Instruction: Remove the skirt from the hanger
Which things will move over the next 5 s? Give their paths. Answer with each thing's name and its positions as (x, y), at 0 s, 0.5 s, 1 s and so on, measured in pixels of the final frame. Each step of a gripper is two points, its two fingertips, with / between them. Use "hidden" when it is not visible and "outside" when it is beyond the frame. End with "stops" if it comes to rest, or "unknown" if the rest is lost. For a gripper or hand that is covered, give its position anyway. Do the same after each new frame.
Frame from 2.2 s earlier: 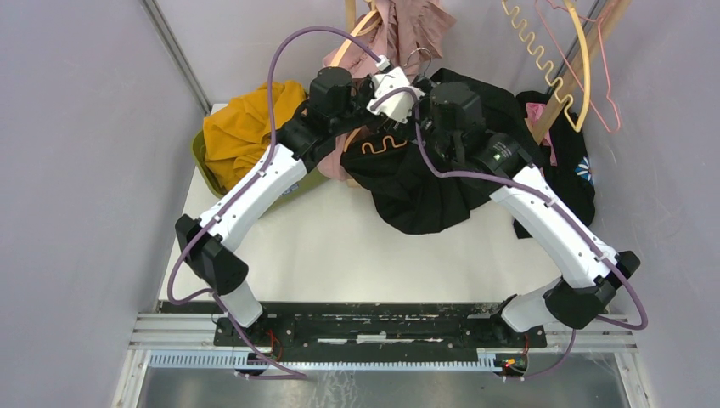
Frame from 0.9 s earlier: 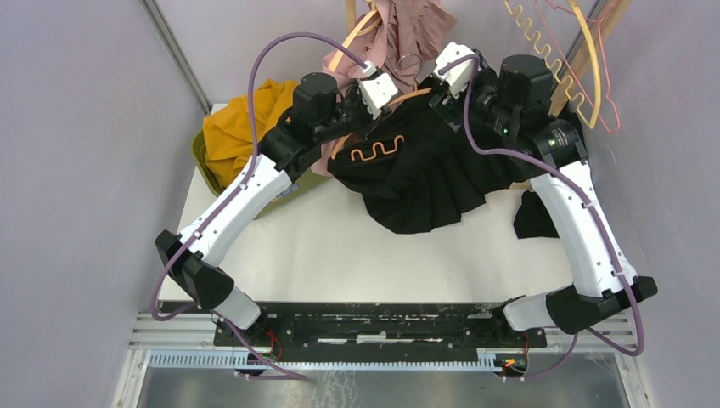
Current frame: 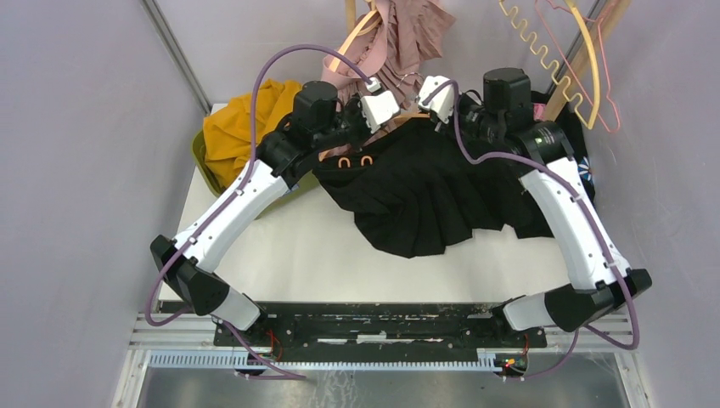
black pleated skirt: (433, 184) (452, 203) (445, 199) (422, 193) (425, 187) (427, 183) (433, 184) (434, 185) (433, 186) stops
orange wavy hanger: (409, 135) (427, 144) (422, 140) (407, 138) (410, 140) stops
robot's left gripper: (384, 118)/(386, 121) (401, 118)/(402, 122) (401, 118)/(402, 121) (382, 118)/(383, 121) (385, 121)/(386, 124) (386, 125)/(387, 128) (387, 119)/(389, 121) stops
robot's right gripper: (438, 119)/(439, 117) (453, 132)/(456, 129) (447, 132)/(450, 129) (424, 130)/(428, 127) (404, 114)/(406, 112) (409, 114)/(409, 114) (402, 115)/(412, 108) (399, 127)/(419, 108) (422, 122)/(446, 105) (438, 118)/(438, 118) (439, 116)/(439, 116)

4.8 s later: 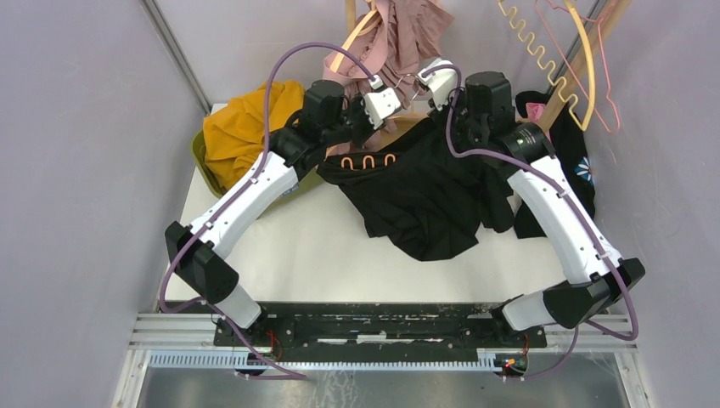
orange wavy hanger: (414, 137) (414, 133) (409, 128) (406, 126) (403, 126) (401, 126) (400, 126) (400, 129) (409, 131) (420, 124) (429, 115)
robot's left gripper: (383, 119)/(385, 122) (384, 113)/(386, 116) (383, 111)/(385, 114) (382, 109)/(384, 111) (383, 109)/(384, 112) (374, 110)/(376, 112) (374, 111)/(375, 114) (368, 112)/(370, 115) (378, 108)/(380, 112) (386, 87)/(394, 102) (372, 67)/(384, 82)
robot's right gripper: (439, 117)/(440, 117) (424, 118)/(441, 103) (414, 121)/(433, 97) (419, 117)/(437, 88) (420, 112)/(435, 77) (404, 109)/(418, 72) (412, 118)/(428, 89) (416, 114)/(417, 111) (431, 120)/(435, 114) (435, 119)/(440, 114) (447, 112)/(451, 109)

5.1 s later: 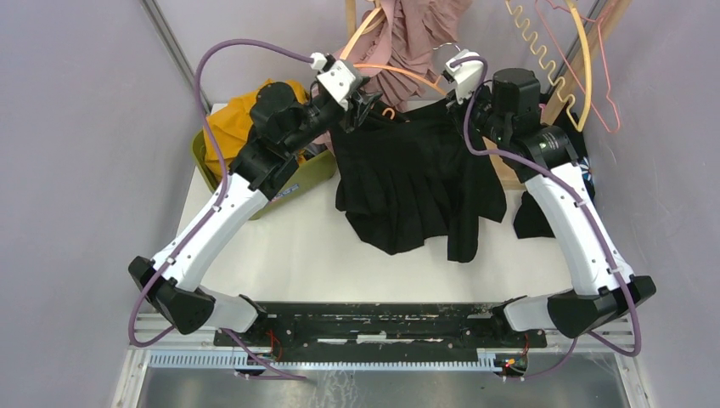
black pleated skirt: (419, 174) (425, 168) (432, 163) (433, 162) (433, 161) (437, 165) (434, 165) (437, 166) (442, 168) (445, 171) (450, 174)
orange wavy hanger: (432, 113) (437, 110) (442, 107) (443, 106) (443, 105) (446, 109) (446, 109) (448, 110) (451, 113) (454, 115) (459, 118)
robot's left gripper: (371, 78)/(383, 91) (340, 96)/(353, 105) (303, 68)/(333, 77) (333, 62)/(353, 66) (348, 82)/(359, 83) (362, 92)/(362, 92) (332, 88)/(332, 88) (307, 94)/(308, 94) (346, 87)/(358, 91) (353, 102)/(369, 107) (353, 95)/(372, 101)
robot's right gripper: (450, 112)/(454, 109) (471, 109)/(475, 107) (472, 109)/(476, 107) (473, 107)/(477, 104) (472, 107)/(475, 105) (477, 109)/(481, 107) (475, 114)/(478, 112) (481, 114)/(485, 112) (481, 114)/(484, 112) (481, 116)/(485, 114) (487, 122)/(490, 119)

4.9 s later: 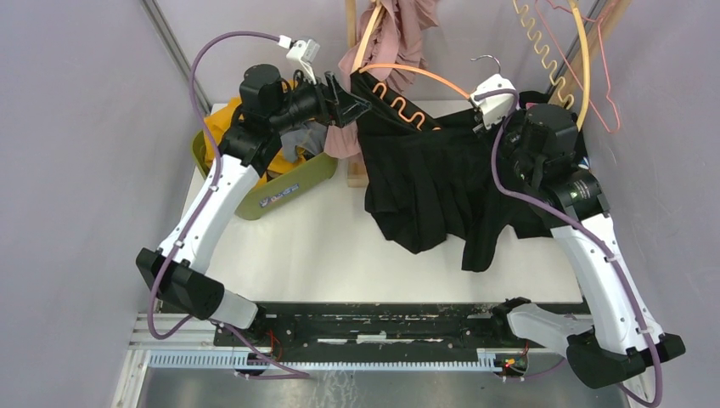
black pleated skirt: (448, 174) (456, 176) (461, 177) (457, 175) (447, 170) (436, 159) (439, 152) (440, 151) (448, 144) (458, 146) (460, 155)
orange wavy hanger: (457, 117) (465, 120) (470, 122) (469, 118) (463, 107) (447, 92) (439, 79) (439, 77) (451, 67) (462, 65) (462, 70)
robot's left gripper: (351, 97)/(370, 103) (354, 95)/(373, 102) (368, 92)/(385, 100) (375, 99)/(375, 99) (319, 86)/(319, 86) (345, 112)/(345, 112) (370, 118)/(372, 119) (362, 107)/(378, 126) (374, 108)/(389, 132) (416, 103)/(433, 135) (428, 105)/(445, 135)
robot's right gripper: (485, 120)/(489, 118) (495, 124)/(498, 121) (501, 126)/(505, 124) (500, 126)/(504, 123) (491, 114)/(495, 112) (475, 93)/(479, 91) (463, 77)/(467, 75) (464, 76)/(468, 74) (475, 61)/(479, 59) (480, 61)/(485, 59) (480, 73)/(484, 71)

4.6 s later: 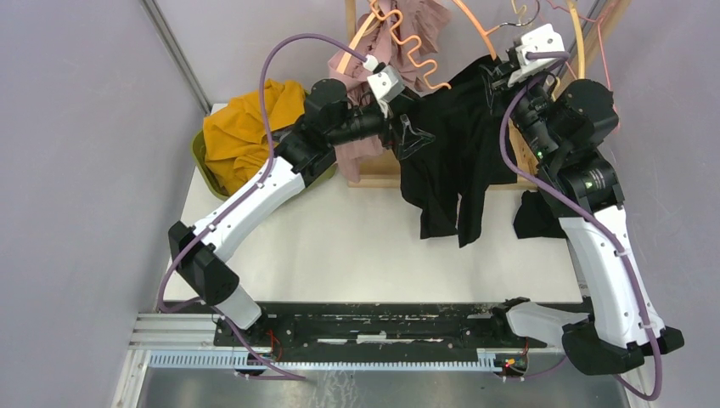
black pleated skirt: (460, 147) (460, 158) (456, 154) (453, 162) (459, 170) (463, 167) (464, 160) (464, 152) (465, 145) (466, 139) (464, 136)
orange wavy hanger: (464, 65) (461, 71) (459, 66) (457, 74) (467, 80) (463, 78) (470, 71) (481, 63) (492, 55) (510, 44) (503, 37)
robot's left gripper: (417, 104)/(434, 135) (431, 101)/(447, 133) (443, 124)/(443, 124) (435, 137)/(435, 137) (446, 138)/(446, 138) (454, 134)/(454, 134) (442, 122)/(442, 122) (450, 129)/(450, 129) (444, 124)/(444, 124) stops
robot's right gripper: (482, 63)/(486, 61) (480, 73)/(484, 71) (476, 67)/(480, 65) (483, 77)/(487, 76) (505, 83)/(509, 82) (511, 77)/(515, 75) (496, 54)/(499, 52) (523, 61)/(527, 59) (523, 38)/(526, 36) (545, 29)/(547, 28) (536, 19)/(538, 18)

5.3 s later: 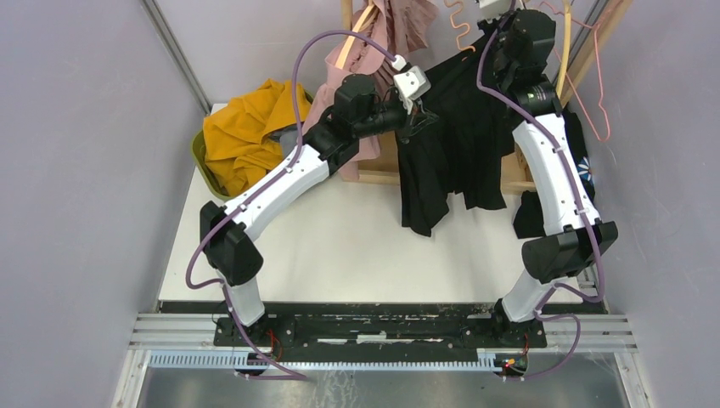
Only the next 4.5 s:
black pleated skirt: (459, 133) (459, 138) (445, 155) (415, 169) (348, 136) (272, 113) (236, 97) (239, 88) (270, 111) (270, 112)
orange wavy hanger: (497, 34) (519, 47) (528, 96) (516, 177) (515, 177) stops
robot's left gripper: (437, 117)/(437, 117) (431, 122)/(431, 122) (417, 146)/(417, 146) (412, 124)/(412, 124) (345, 58)/(345, 58) (228, 21)/(228, 21) outside (209, 10)/(209, 10) (286, 137)/(286, 137) (263, 141)/(281, 140)
robot's right gripper: (520, 11)/(522, 10) (515, 15)/(525, 12) (558, 17)/(604, 11) (540, 34)/(592, 24) (535, 39)/(583, 29) (532, 43)/(579, 34) (532, 43)/(578, 36) (525, 47)/(568, 39) (507, 62)/(545, 56) (491, 102)/(525, 96)

